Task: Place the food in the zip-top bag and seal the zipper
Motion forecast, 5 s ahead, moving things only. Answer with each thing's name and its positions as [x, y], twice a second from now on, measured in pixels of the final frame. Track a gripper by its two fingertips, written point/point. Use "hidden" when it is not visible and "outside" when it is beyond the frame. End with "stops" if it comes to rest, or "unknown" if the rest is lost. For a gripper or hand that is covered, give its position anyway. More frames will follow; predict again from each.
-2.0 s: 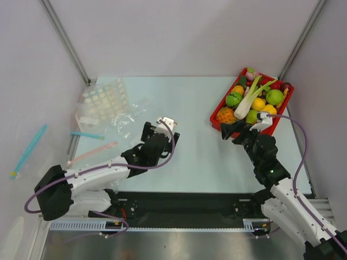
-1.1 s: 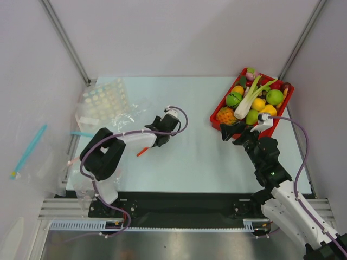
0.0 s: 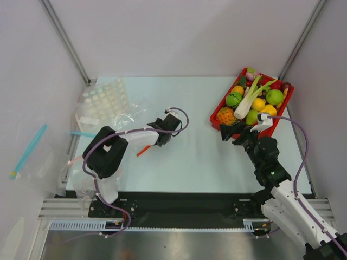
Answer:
clear zip-top bag with orange zipper: [139, 125] [137, 124] [140, 126] [149, 129] [149, 129] [147, 129] [143, 127] [152, 130] [170, 133] [176, 136] [178, 137]
robot's left gripper: [153, 134]/[159, 137] [153, 135]/[153, 135] [162, 133]/[162, 133] [174, 139]/[174, 139] [162, 137]/[170, 142] [160, 136]/[166, 140] [159, 136]/[159, 136] [169, 136]/[169, 136] [182, 137]/[182, 137] [187, 141]/[187, 141] [185, 141]/[185, 141]
robot's right gripper: [221, 124]/[237, 125] [220, 124]/[236, 125] [206, 132]/[219, 132] [187, 144]/[199, 142] [193, 135]/[206, 134] [201, 132]/[214, 131] [202, 132]/[215, 131] [199, 135]/[211, 134] [183, 145]/[195, 141] [188, 141]/[197, 139] [194, 139]/[194, 139]

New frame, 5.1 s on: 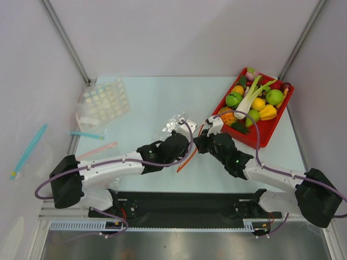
clear zip-top bag with orange zipper: [179, 138] [180, 135] [178, 133] [175, 132] [172, 135] [174, 133] [176, 131] [175, 131] [176, 131] [176, 132] [180, 135]
celery stalk: [252, 98] [252, 98] [252, 98] [252, 98] [252, 98] [252, 98] [252, 98] [252, 98] [253, 99] [252, 99] [243, 101]
robot's left gripper: [186, 142]/[186, 142] [184, 142]/[185, 143] [169, 132]/[169, 132] [165, 132]/[165, 132] [177, 139]/[177, 139] [177, 135]/[177, 135] [178, 134]/[178, 134] [178, 134]/[178, 134] [179, 135]/[179, 135] [179, 135]/[179, 135] [183, 138]/[183, 138]
robot's right gripper: [194, 139]/[194, 139] [193, 137]/[193, 137] [197, 135]/[205, 135] [196, 136]/[208, 136] [189, 140]/[204, 137] [204, 129]/[219, 128] [242, 109]/[256, 120] [246, 99]/[258, 112] [245, 103]/[253, 110] [249, 102]/[256, 108] [238, 116]/[245, 119]

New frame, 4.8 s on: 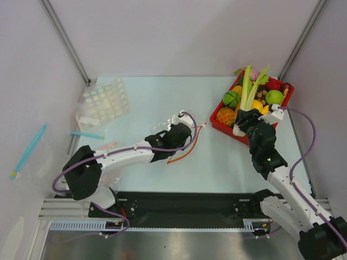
clear zip-top bag with orange zipper: [177, 134] [187, 136] [201, 136] [205, 141] [203, 145] [202, 148] [200, 149] [197, 149] [196, 150] [199, 151] [199, 152]
celery stalk: [247, 100] [235, 102] [227, 106] [221, 114] [219, 120] [216, 126] [213, 129] [208, 129] [210, 130] [215, 132] [212, 150]
robot's left gripper: [180, 137]/[180, 137] [189, 140]/[189, 140] [204, 136]/[204, 136] [213, 143]/[213, 143] [210, 150]/[210, 150] [209, 152]/[209, 152] [207, 155]/[207, 155] [201, 147]/[201, 147] [206, 151]/[206, 151] stops
robot's right gripper: [241, 110]/[248, 115] [230, 119]/[237, 120] [221, 128]/[227, 124] [215, 138]/[219, 130] [209, 143]/[214, 134] [212, 147]/[217, 137] [209, 148]/[214, 138] [206, 145]/[212, 137] [204, 145]/[211, 136] [210, 138]/[220, 128] [209, 130]/[210, 129]

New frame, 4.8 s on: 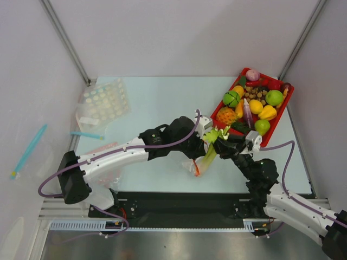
clear zip-top bag with orange zipper: [199, 151] [199, 153] [205, 157] [208, 151] [209, 146] [200, 150] [196, 154] [202, 159] [202, 152] [197, 139] [189, 141]
celery stalk: [209, 149] [217, 151] [225, 155] [235, 152] [244, 146] [235, 145] [220, 151] [216, 154] [213, 147] [206, 139] [201, 141]
robot's left gripper: [205, 154]/[205, 154] [205, 152]/[205, 152] [208, 159]/[208, 159] [209, 159]/[209, 159] [209, 152]/[209, 152] [206, 148]/[206, 148] [205, 147]/[205, 147] [210, 157]/[210, 157] [203, 149]/[203, 149] [192, 136]/[192, 136] [194, 139]/[194, 139]
robot's right gripper: [209, 132]/[211, 130] [221, 132]/[222, 131] [235, 137]/[237, 135] [243, 133]/[245, 132] [267, 127]/[269, 127] [248, 124]/[250, 125] [220, 132]/[222, 131] [221, 141]/[223, 139] [215, 110]/[218, 110] [221, 113]/[224, 114] [218, 115]/[225, 118]

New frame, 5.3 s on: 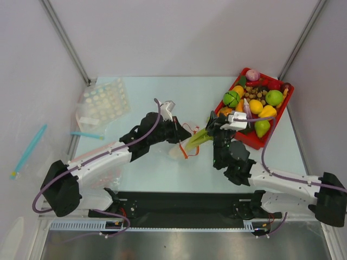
clear zip-top bag with orange zipper: [181, 141] [171, 139] [170, 139] [167, 137] [166, 137] [165, 136] [168, 136] [174, 135] [185, 140] [190, 142] [184, 143]
celery stalk: [196, 140] [194, 150] [195, 152] [192, 149] [189, 149] [184, 147] [180, 145] [183, 143] [190, 143] [194, 142] [191, 145]
robot's left gripper: [191, 134]/[191, 134] [187, 134]/[187, 134] [184, 134]/[184, 134] [178, 131]/[178, 131] [174, 130]/[174, 130] [175, 131]/[175, 131] [181, 130]/[181, 130] [190, 132]/[190, 132] [197, 140]/[197, 140] [202, 145]/[202, 145] [198, 143]/[198, 143]
robot's right gripper: [214, 111]/[221, 112] [207, 115]/[217, 115] [198, 133]/[210, 131] [192, 152]/[205, 143] [196, 155]/[206, 142] [199, 148]/[199, 148] [192, 150]/[192, 150] [189, 149]/[189, 149] [193, 145]/[193, 145] [199, 142]/[201, 141] [197, 139]/[208, 133]

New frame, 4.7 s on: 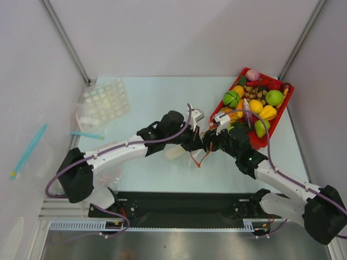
clear zip-top bag with orange zipper: [189, 144] [180, 142] [175, 139] [172, 137] [169, 135] [168, 134] [169, 135] [173, 136] [178, 136] [183, 138] [188, 145]
celery stalk: [195, 144] [188, 146] [186, 144] [183, 141] [181, 137] [180, 135] [180, 137] [182, 139] [185, 138] [188, 140] [191, 146]
robot's left gripper: [204, 147]/[204, 147] [192, 139]/[192, 139] [181, 130]/[181, 130] [177, 128]/[177, 128] [172, 125]/[172, 125] [169, 123]/[169, 123] [173, 127]/[173, 127] [174, 127]/[174, 127] [175, 128]/[175, 128] [182, 130]/[182, 130] [189, 135]/[189, 135]
robot's right gripper: [198, 139]/[207, 134] [196, 137]/[209, 129] [200, 134]/[209, 130] [199, 133]/[211, 129] [195, 135]/[206, 134] [202, 129]/[213, 129] [193, 135]/[202, 136] [188, 140]/[196, 140] [189, 141]/[189, 141] [189, 141]/[189, 141] [187, 143]/[191, 141]

